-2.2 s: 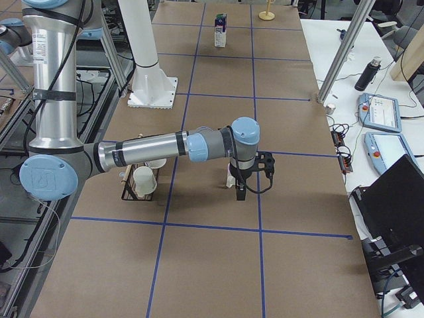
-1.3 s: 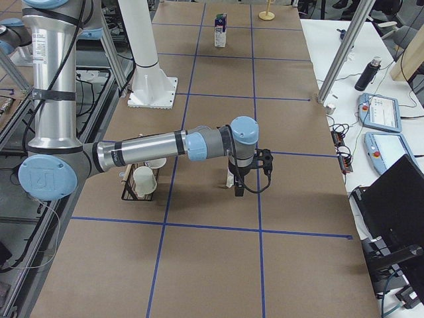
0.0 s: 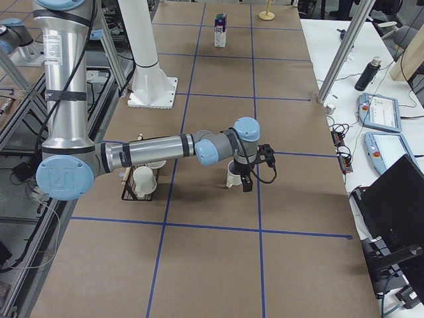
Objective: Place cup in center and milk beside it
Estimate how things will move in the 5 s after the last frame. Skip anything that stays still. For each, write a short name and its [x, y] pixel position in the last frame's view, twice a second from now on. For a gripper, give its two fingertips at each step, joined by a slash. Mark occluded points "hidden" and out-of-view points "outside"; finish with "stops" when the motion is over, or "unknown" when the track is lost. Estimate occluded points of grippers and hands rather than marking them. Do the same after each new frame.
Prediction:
white mug: [235, 175] [235, 175] [235, 175] [235, 175] [235, 175] [236, 161] [235, 127] [235, 96] [233, 93] stops
robot's right gripper: [241, 172]/[245, 191] [239, 170]/[245, 187] [239, 168]/[245, 185] [240, 170]/[246, 186] [239, 173]/[244, 186] [242, 169]/[243, 170] [239, 129]/[239, 129] [237, 97]/[237, 98] [235, 92]/[235, 92] stops

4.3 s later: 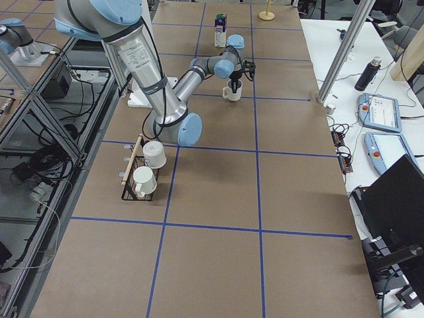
robot's left gripper: outside/[240, 1] outside/[240, 1] outside/[240, 1] outside/[240, 1] outside/[242, 1] [239, 0]/[241, 5] [229, 7]/[229, 12] [226, 7]/[224, 13] [226, 8]/[223, 15] stops
robot's right gripper: [234, 92]/[234, 93] [233, 91]/[233, 92] [233, 91]/[233, 92] [235, 85]/[235, 90] [238, 77]/[237, 89] [242, 88]/[242, 102] [242, 95]/[242, 108] [242, 99]/[242, 112] [243, 110]/[244, 124] [243, 118]/[245, 132] [242, 119]/[245, 133]

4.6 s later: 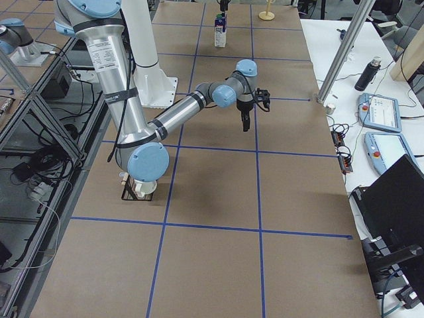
blue and white milk carton: [221, 30] [221, 30] [221, 30] [221, 30] [221, 30] [222, 31] [224, 31] [226, 33] [232, 44] [238, 56] [242, 65]
robot's left gripper: [226, 11]/[223, 17] [226, 12]/[224, 18] [225, 13]/[224, 19] [225, 15]/[223, 21] [223, 17]/[221, 22] [223, 17]/[221, 22] [223, 17]/[222, 21] [229, 17]/[229, 21] [239, 28]/[240, 33] [242, 42]/[244, 48] [244, 51]/[245, 57]
robot's right gripper: [243, 118]/[245, 132] [242, 119]/[245, 133] [242, 119]/[245, 133] [243, 119]/[245, 133] [243, 119]/[245, 132] [243, 118]/[245, 132] [244, 118]/[246, 132] [247, 134]/[249, 149] [242, 160]/[246, 178] [234, 176]/[239, 196] [234, 179]/[238, 198]

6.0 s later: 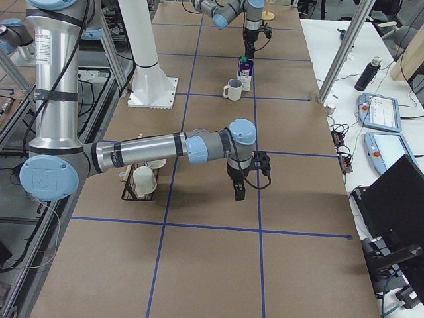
robot's left gripper: [245, 58]/[247, 64] [245, 53]/[247, 61] [246, 34]/[248, 40] [248, 15]/[245, 22] [245, 7]/[242, 15] [243, 3]/[240, 9] outside/[240, 5] outside/[239, 4] outside/[235, 5] stops
robot's right gripper: [234, 179]/[238, 199] [234, 179]/[238, 199] [234, 180]/[238, 199] [234, 180]/[238, 199] [235, 178]/[239, 198] [238, 177]/[241, 196] [239, 176]/[243, 195] [239, 176]/[243, 195] [240, 175]/[244, 194] stops

